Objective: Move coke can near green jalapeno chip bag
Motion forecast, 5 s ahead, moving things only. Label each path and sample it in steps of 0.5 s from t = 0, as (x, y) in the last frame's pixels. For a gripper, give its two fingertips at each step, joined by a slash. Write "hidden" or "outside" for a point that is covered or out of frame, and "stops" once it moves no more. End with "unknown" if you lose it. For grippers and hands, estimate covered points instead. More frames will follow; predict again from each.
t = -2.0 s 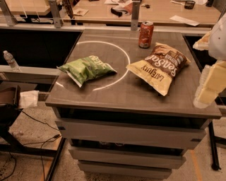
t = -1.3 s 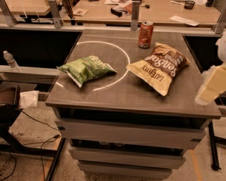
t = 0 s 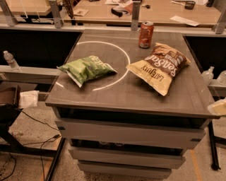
robot gripper with yellow fingers: (209, 109)/(225, 74) (211, 102)/(225, 77) (218, 94)/(225, 75) (221, 86)/(225, 71) (213, 80)/(225, 67) (201, 73)/(225, 60) (182, 64)/(225, 52) (168, 59)/(215, 47) (156, 53)/(202, 41) (145, 48)/(188, 35) (136, 43)/(176, 28)

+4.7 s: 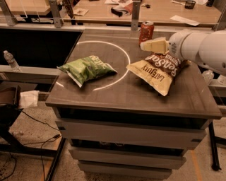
red coke can: (146, 35) (146, 35) (146, 35) (146, 35) (146, 35) (146, 35) (145, 35) (142, 34) (141, 31) (139, 31) (137, 31)
robot gripper with yellow fingers: (142, 46)/(183, 33) (133, 41)/(172, 25) (129, 37)/(162, 19) (128, 38)/(160, 20) (128, 41)/(158, 22) (130, 37)/(156, 20) (130, 34)/(153, 20) (134, 29)/(142, 23) (135, 25)/(142, 19) (133, 25)/(140, 18) (131, 26)/(137, 18)

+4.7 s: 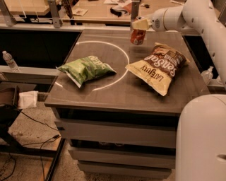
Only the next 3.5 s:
red coke can: (138, 31) (136, 32) (133, 32) (131, 33) (129, 35) (127, 38) (125, 43) (124, 46)
robot gripper with yellow fingers: (133, 25)/(139, 18) (131, 26)/(136, 18) (128, 26)/(133, 19) (126, 28)/(131, 19) (123, 29)/(128, 19) (121, 33)/(126, 21) (118, 39)/(125, 26) (117, 42)/(124, 29)

